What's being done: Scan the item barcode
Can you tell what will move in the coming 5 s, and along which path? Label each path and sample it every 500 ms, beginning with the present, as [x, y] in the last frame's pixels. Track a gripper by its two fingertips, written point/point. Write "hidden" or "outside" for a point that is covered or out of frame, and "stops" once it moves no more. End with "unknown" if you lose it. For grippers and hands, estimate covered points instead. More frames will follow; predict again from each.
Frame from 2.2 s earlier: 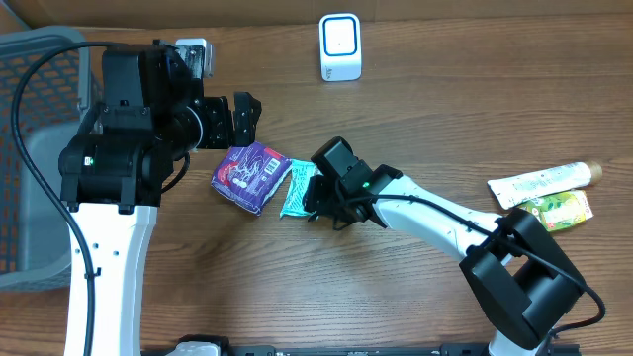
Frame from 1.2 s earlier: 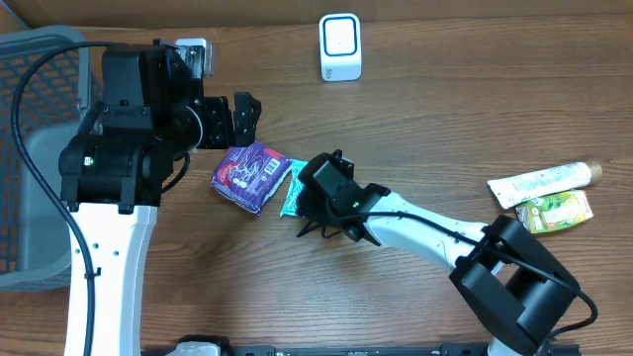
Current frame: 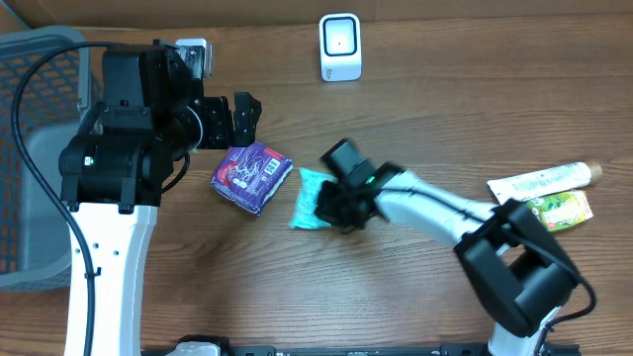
teal wipes packet: [314, 199] [364, 178] [367, 178] [369, 184] [398, 191] [398, 191] [398, 192] [385, 195] [377, 175] [367, 113] hidden
robot's right gripper: [327, 221]/[327, 221] [389, 175]/[420, 169] [344, 144]/[371, 145] [330, 156]/[357, 160] [346, 184]/[378, 186] [420, 165]/[450, 166] [415, 186]/[433, 188] [400, 195]/[404, 195] [395, 178]/[395, 179] [391, 113]/[391, 113] [392, 93]/[392, 93]

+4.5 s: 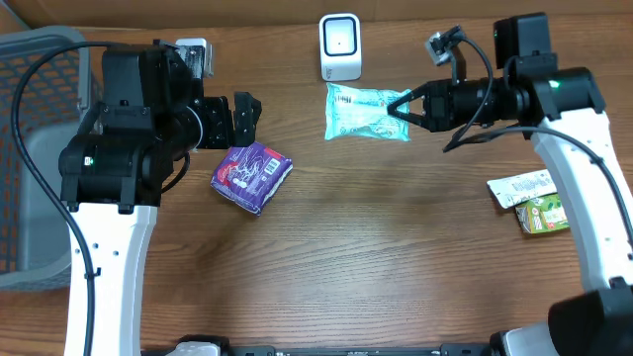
teal wipes packet: [367, 113] hidden hidden [362, 17] [355, 23] [351, 20] [350, 20] [348, 28] [361, 44] [436, 97] [517, 161]
robot's right gripper: [391, 113]/[391, 113] [392, 93]/[392, 93] [397, 14]/[397, 14] [366, 7]/[366, 7] [363, 24]/[363, 24] [356, 30]/[356, 30] [354, 17]/[354, 17] [352, 19]/[352, 19] [352, 38]/[352, 38] [467, 97]/[467, 97] [528, 150]/[555, 175]

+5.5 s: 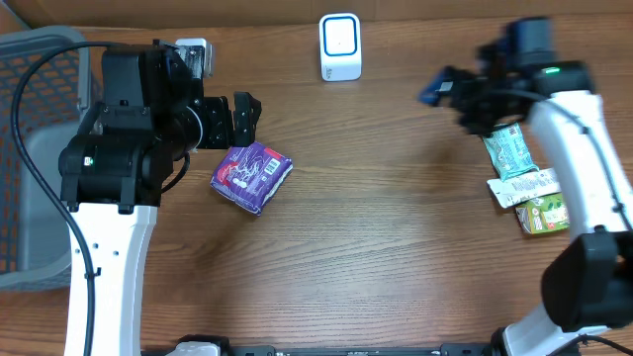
purple package: [251, 176] [251, 176] [251, 176] [258, 183] [273, 184] [289, 178] [305, 172] [317, 165] [323, 162] stops
robot's right gripper: [430, 102]/[468, 122] [276, 158]/[316, 167] [259, 190]/[276, 192] [290, 199]/[297, 197] [306, 185]/[325, 172] [286, 221]/[304, 221] [324, 202]/[324, 202] [346, 160]/[379, 153] [327, 168]/[363, 185] [337, 176]/[349, 180] [334, 163]/[363, 155]

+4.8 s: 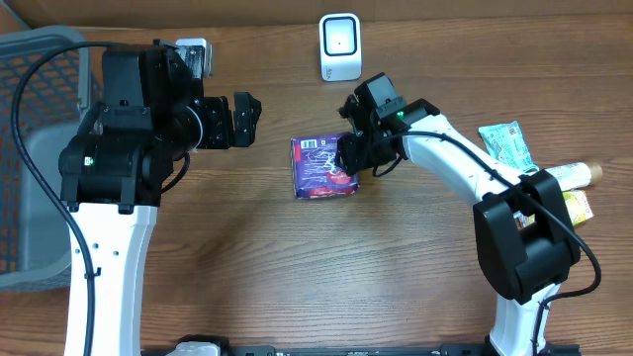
purple package: [324, 166] [324, 166] [323, 166] [321, 158] [336, 138] [364, 92] [395, 20] [395, 6] [381, 5] [371, 5] [364, 6]
robot's right gripper: [340, 166]/[357, 161] [357, 153]/[384, 156] [334, 175]/[353, 183] [333, 182]/[335, 184] [347, 147]/[349, 147] [375, 146]/[377, 146] [432, 27]/[434, 27] [406, 4]/[407, 3] [394, 17]/[395, 16] [387, 11]/[387, 10] [376, 17]/[376, 16]

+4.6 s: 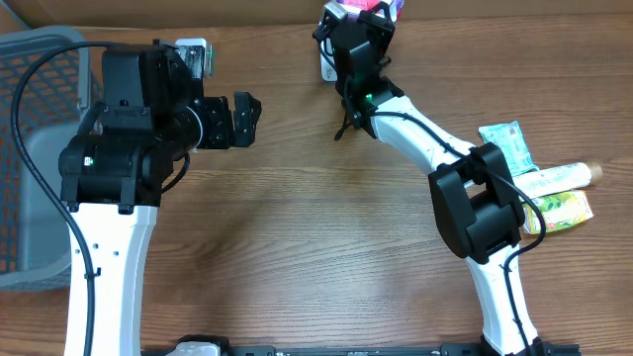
purple package: [369, 5] [362, 7] [359, 7] [390, 8] [497, 63] [569, 131] [580, 142] stops
robot's right gripper: [385, 11]/[385, 9] [374, 15]/[374, 14] [375, 14]/[375, 13] [394, 5]/[395, 4] [496, 99]/[497, 100] [574, 153]/[577, 159] [520, 118]/[553, 140] [477, 195]/[530, 202] [494, 159]/[553, 162] [475, 195]/[531, 188] [470, 201]/[523, 198]

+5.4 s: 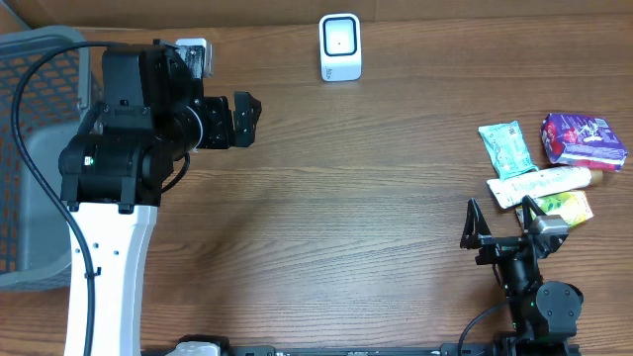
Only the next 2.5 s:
robot's left gripper: [196, 108]/[254, 106] [192, 119]/[251, 117] [168, 157]/[230, 160] [189, 201]/[244, 211] [193, 205]/[246, 216] [193, 205]/[246, 216]

